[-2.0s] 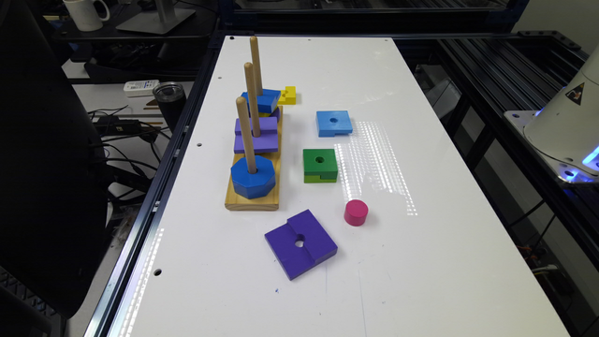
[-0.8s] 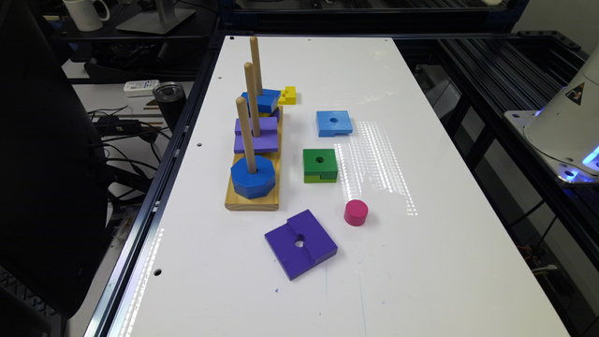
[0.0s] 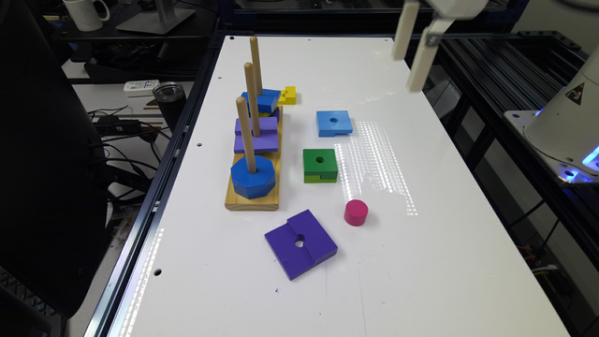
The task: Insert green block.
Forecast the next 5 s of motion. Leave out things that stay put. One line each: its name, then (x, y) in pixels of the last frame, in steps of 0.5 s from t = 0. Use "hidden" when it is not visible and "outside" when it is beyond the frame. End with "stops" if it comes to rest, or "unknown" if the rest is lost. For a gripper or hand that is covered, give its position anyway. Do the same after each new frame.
gripper: (405, 61) (364, 103) (344, 122) (343, 124) (344, 124) (342, 142) (330, 155) (321, 163) stops

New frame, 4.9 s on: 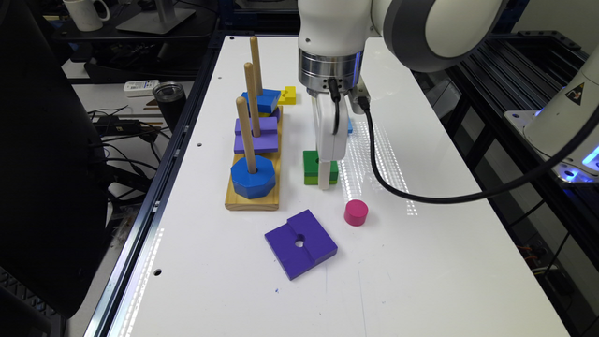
green square block: (320, 168) (320, 168) (320, 167) (319, 166) (319, 165) (320, 147) (323, 121) (329, 87) (332, 58) (333, 41) (333, 36)
gripper: (321, 163) (321, 163) (321, 163) (321, 163) (320, 160) (320, 143) (323, 117) (330, 83) (334, 52) (335, 34) (335, 32)

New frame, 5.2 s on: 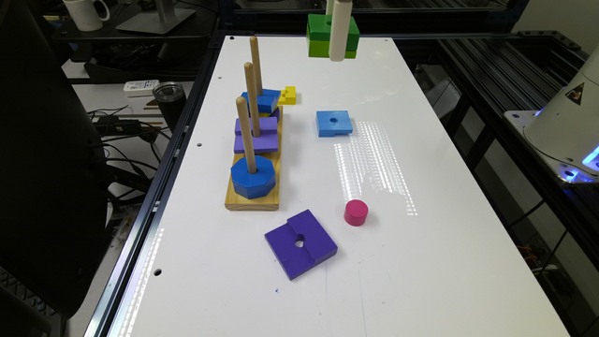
green square block: (333, 36) (334, 37) (333, 39) (329, 44) (313, 56) (288, 70) (268, 82) (255, 91) (250, 94) stops
gripper: (335, 32) (335, 34) (335, 34) (332, 39) (317, 50) (293, 64) (274, 77) (262, 85) stops

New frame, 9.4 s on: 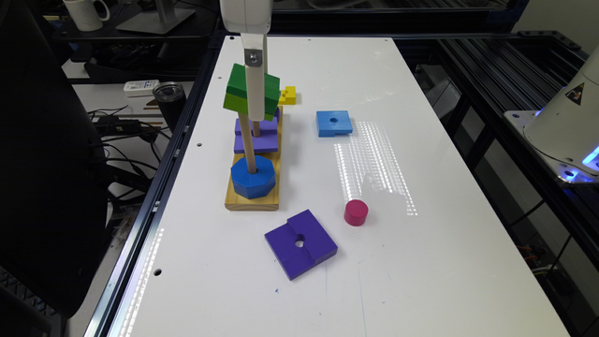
green square block: (252, 92) (252, 91) (252, 90) (255, 89) (260, 88) (261, 88) (264, 88) (275, 85) (281, 84) stops
gripper: (261, 87) (261, 86) (261, 85) (263, 87) (270, 84) (271, 84) (272, 84) (279, 84) (290, 80) (289, 77) (288, 74)

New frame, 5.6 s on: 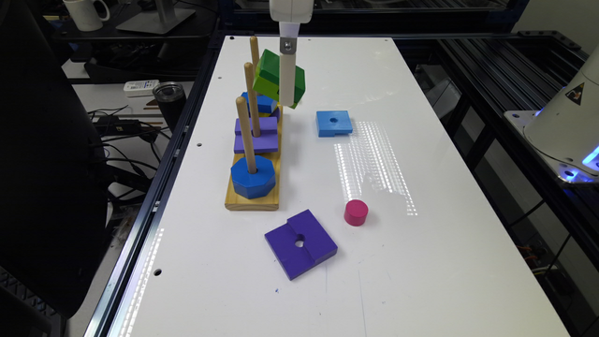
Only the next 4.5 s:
green square block: (279, 80) (276, 75) (272, 79) (263, 78) (252, 82) (251, 82) (247, 82) (237, 85) stops
gripper: (288, 74) (286, 72) (282, 72) (277, 74) (263, 77) (262, 77) (260, 75) (246, 80) (247, 82) (233, 79)

